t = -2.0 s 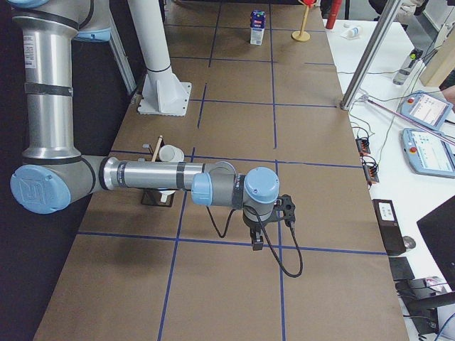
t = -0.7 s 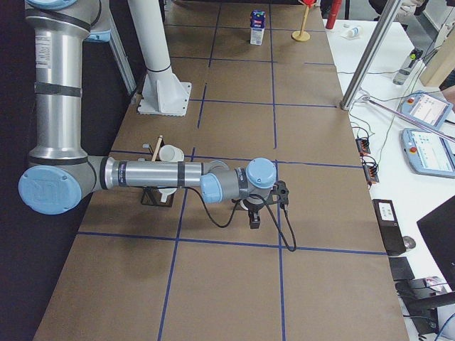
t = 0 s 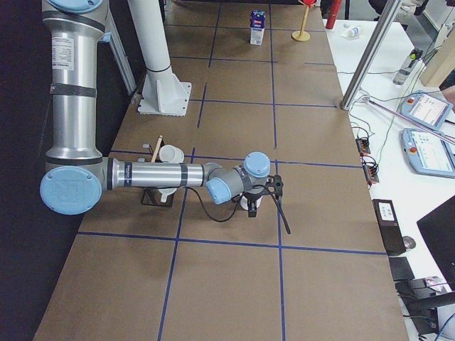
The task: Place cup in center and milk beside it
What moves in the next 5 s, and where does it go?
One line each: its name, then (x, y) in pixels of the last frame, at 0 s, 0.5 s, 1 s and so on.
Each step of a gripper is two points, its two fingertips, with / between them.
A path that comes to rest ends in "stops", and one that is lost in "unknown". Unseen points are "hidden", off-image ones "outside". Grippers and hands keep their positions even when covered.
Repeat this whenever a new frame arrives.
white cup with dark handle: (250, 200) (253, 180) (256, 157) (257, 125) (259, 97) stops
robot's left gripper: outside/(258, 2) outside/(258, 2) outside/(258, 2) outside/(259, 2) outside/(259, 2) outside/(260, 1) outside/(264, 3) (263, 9)/(262, 13) (262, 13)/(261, 18) (259, 20)/(258, 25) (265, 21)/(265, 24)
robot's right gripper: (250, 193)/(251, 213) (251, 202)/(251, 211) (258, 141)/(258, 142) (256, 96)/(256, 97) (258, 101)/(258, 102) (257, 95)/(257, 100) (267, 93)/(265, 108) (270, 102)/(268, 118) (269, 103)/(267, 119) (267, 104)/(266, 120) (267, 106)/(265, 122)

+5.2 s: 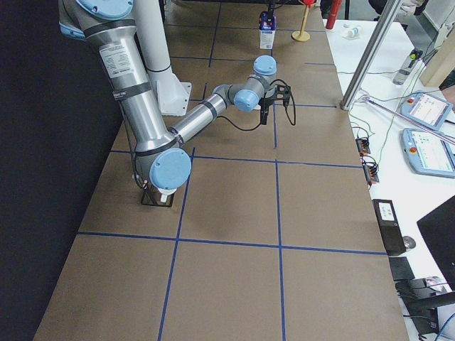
blue and white milk carton: (267, 31) hidden hidden hidden hidden hidden hidden (262, 77) stops
robot's left gripper: (268, 25)/(268, 28) (265, 51)/(265, 55) (266, 67)/(266, 70) (263, 70)/(263, 74) (264, 67)/(264, 75) (273, 45)/(274, 52) (277, 17)/(277, 23) outside/(272, 2) outside stops
robot's right gripper: (266, 107)/(264, 123) (266, 109)/(264, 125) (265, 108)/(263, 124) (265, 108)/(263, 124) (265, 108)/(263, 124) (266, 108)/(264, 124) (275, 121)/(274, 139) (274, 152)/(276, 172) (265, 184)/(270, 207) (261, 196)/(266, 220) (260, 197)/(264, 221)

